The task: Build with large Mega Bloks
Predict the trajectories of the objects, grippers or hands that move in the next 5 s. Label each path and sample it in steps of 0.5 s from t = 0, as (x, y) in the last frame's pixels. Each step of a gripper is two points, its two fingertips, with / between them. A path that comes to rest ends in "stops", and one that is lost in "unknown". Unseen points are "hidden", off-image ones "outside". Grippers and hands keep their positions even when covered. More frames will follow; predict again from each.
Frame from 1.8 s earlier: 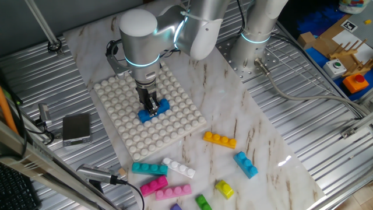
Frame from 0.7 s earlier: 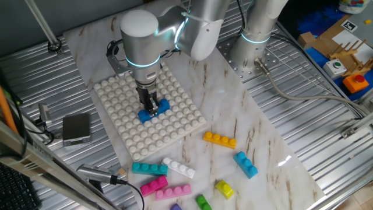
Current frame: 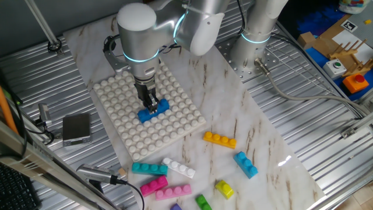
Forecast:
gripper: (151, 113)/(146, 106) (150, 103)/(149, 102) (152, 103)/(152, 103) (153, 105)/(153, 105) (155, 106)/(155, 106) (156, 106)/(156, 106) (156, 106)/(156, 106) (154, 106)/(154, 106) (149, 106)/(149, 106) (148, 111)/(148, 111) (149, 110)/(149, 110)

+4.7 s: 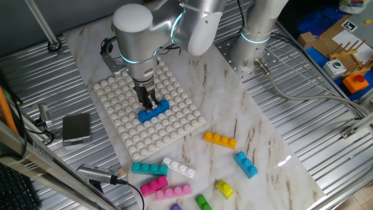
gripper: (149, 110)/(149, 110) (149, 110)/(149, 110) (149, 104)/(149, 104) (147, 106)/(147, 106) (148, 106)/(148, 106) (148, 107)/(148, 107) (158, 123)/(158, 123) (166, 134)/(166, 134) (167, 133)/(167, 133) (168, 135)/(168, 135) (172, 148)/(172, 148)

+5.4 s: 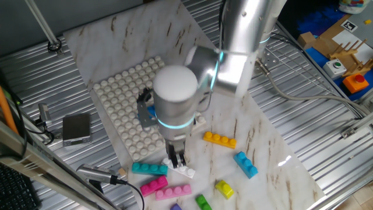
gripper: (176, 162)/(176, 162) (177, 162)/(177, 162) (177, 162)/(177, 162) (177, 162)/(177, 162) (177, 163)/(177, 162) (176, 166)/(175, 161) (176, 168)/(174, 164) (178, 177)/(176, 172) (183, 180)/(180, 175) (187, 180)/(185, 175) (194, 178)/(191, 173)

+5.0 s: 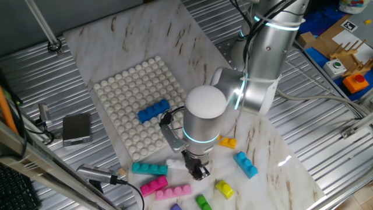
white four-stud block: (183, 166) (184, 162) (184, 161) (184, 161) (184, 160) (184, 159) (182, 157) stops
gripper: (194, 178)/(191, 173) (198, 171)/(195, 167) (198, 169)/(194, 165) (197, 168)/(194, 164) (195, 170)/(192, 166) (194, 166)/(191, 162) (193, 163)/(189, 159) (185, 161)/(181, 157) (181, 160)/(178, 156) (183, 160)/(176, 152) (183, 159)/(177, 151)

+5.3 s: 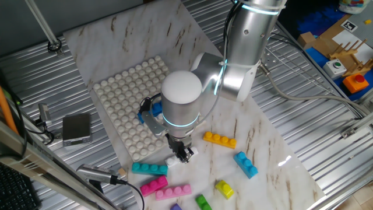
white four-stud block: (182, 157) (182, 157) (182, 156) (183, 153) (183, 151) (182, 149) (182, 148) (172, 135) (163, 121) (159, 116) (157, 111)
gripper: (182, 160)/(176, 152) (182, 162)/(176, 154) (181, 160)/(177, 156) (182, 157)/(178, 153) (179, 152)/(175, 148) (181, 151)/(176, 146) (181, 150)/(176, 146) (169, 138)/(165, 133) (157, 119)/(153, 115) (157, 119)/(153, 115) (153, 112)/(149, 108)

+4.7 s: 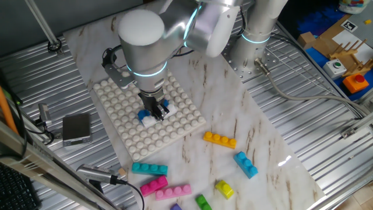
white four-stud block: (159, 116) (155, 108) (153, 103) (154, 104) (155, 105) (155, 105) (154, 106) stops
gripper: (157, 119)/(154, 114) (151, 106)/(147, 102) (151, 104)/(147, 100) (155, 105)/(151, 101) (154, 106)/(151, 103) (153, 107)/(150, 103) (153, 107)/(149, 104) stops

